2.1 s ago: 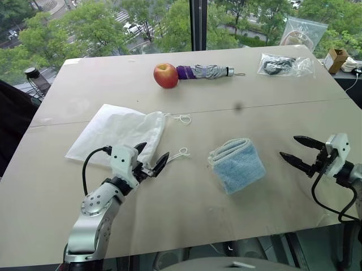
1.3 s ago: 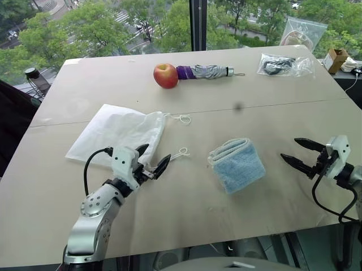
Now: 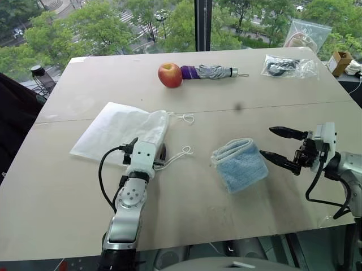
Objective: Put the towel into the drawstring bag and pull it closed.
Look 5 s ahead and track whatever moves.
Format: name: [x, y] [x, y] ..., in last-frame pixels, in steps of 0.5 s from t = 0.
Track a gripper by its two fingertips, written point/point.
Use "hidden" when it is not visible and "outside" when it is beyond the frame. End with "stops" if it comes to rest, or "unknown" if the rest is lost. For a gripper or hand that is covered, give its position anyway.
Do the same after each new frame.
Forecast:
white drawstring bag: [124, 135] [116, 133] [114, 132] [113, 132] [110, 130] [110, 126] [120, 119] [134, 117] [142, 114] [151, 113] [153, 108]
folded blue towel: [240, 165] [240, 165] [240, 165] [240, 165] [240, 165] [240, 165] [238, 165] [227, 165] [220, 158] [195, 138] [185, 143]
left gripper: [137, 137]/[164, 143] [141, 141]/[150, 143] [139, 142]/[146, 144] [129, 141]/[148, 144] [123, 144]/[140, 144] [127, 141]/[131, 142] [135, 133]/[139, 134] [144, 132]/[148, 132] [146, 125]/[150, 126] [156, 121]/[160, 121] [165, 124]/[169, 125]
right gripper: [259, 151]/[269, 129] [258, 152]/[267, 130] [256, 152]/[263, 129] [255, 152]/[262, 129] [254, 152]/[262, 129] [254, 153]/[262, 131] [250, 159]/[260, 140] [230, 166]/[236, 151] [225, 158]/[228, 154] [201, 137]/[204, 136] [192, 142]/[195, 140]

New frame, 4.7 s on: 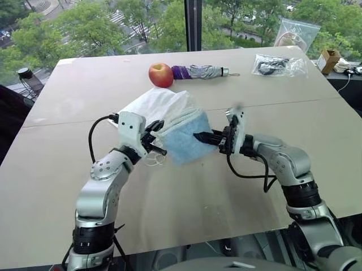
white drawstring bag: [155, 113] [152, 104] [150, 99] [159, 86] [160, 96] [161, 107] [166, 114] [178, 115] [180, 117] [182, 117] [183, 117]
folded blue towel: [186, 136] [184, 148] [175, 150] [169, 134] [176, 127] [184, 120] [191, 117] [192, 123] [193, 125] stops
left gripper: [161, 120]/[164, 121] [169, 126]/[173, 127] [177, 124]/[182, 125] [187, 123]/[191, 125] [197, 124]/[201, 126] [206, 125]/[210, 126] [201, 120]/[205, 121] [175, 108]/[178, 109] stops
right gripper: [193, 134]/[196, 133] [192, 147]/[194, 145] [179, 146]/[181, 144] [174, 137]/[175, 134] [182, 128]/[184, 126] [191, 120]/[192, 118] [199, 114]/[201, 112] [205, 123]/[208, 118] [208, 135]/[213, 125] [219, 126]/[223, 117] [238, 93]/[240, 92]

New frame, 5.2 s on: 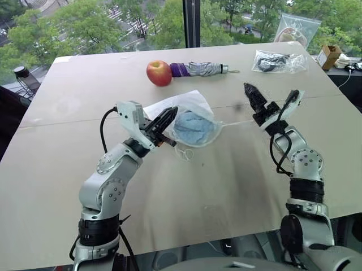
folded blue towel: [193, 126] [189, 122] [187, 121] [182, 122] [181, 123] [182, 124] [182, 120] [185, 123] stops
left gripper: [175, 106]/[178, 107] [160, 112]/[163, 114] [157, 116]/[160, 117] [151, 116]/[153, 118] [150, 115]/[153, 117] [155, 114]/[158, 115] [154, 113]/[157, 115] [153, 113]/[166, 116] [140, 115]/[162, 118] [139, 130]/[163, 132] [134, 138]/[158, 141]
right gripper: [244, 84]/[246, 83] [252, 100]/[261, 78] [262, 87]/[266, 82] [280, 77]/[284, 74] [259, 87]/[261, 85] [200, 150]/[210, 139] [200, 133]/[203, 130] [231, 105]/[232, 103] [227, 106]/[229, 104] stops

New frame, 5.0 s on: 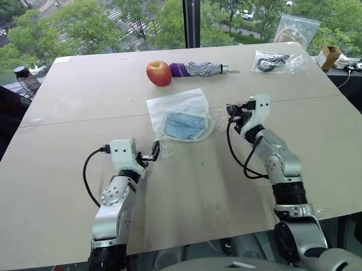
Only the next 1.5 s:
white drawstring bag: [180, 115] [183, 112] [187, 110] [191, 110]
folded blue towel: [186, 124] [188, 120] [190, 116] [194, 114]
left gripper: [134, 138]/[158, 141] [118, 133]/[135, 135] [102, 129]/[112, 130] [126, 115]/[135, 116]
right gripper: [226, 107]/[228, 105] [238, 107]/[240, 105] [250, 107]/[252, 105] [230, 110]/[239, 105]

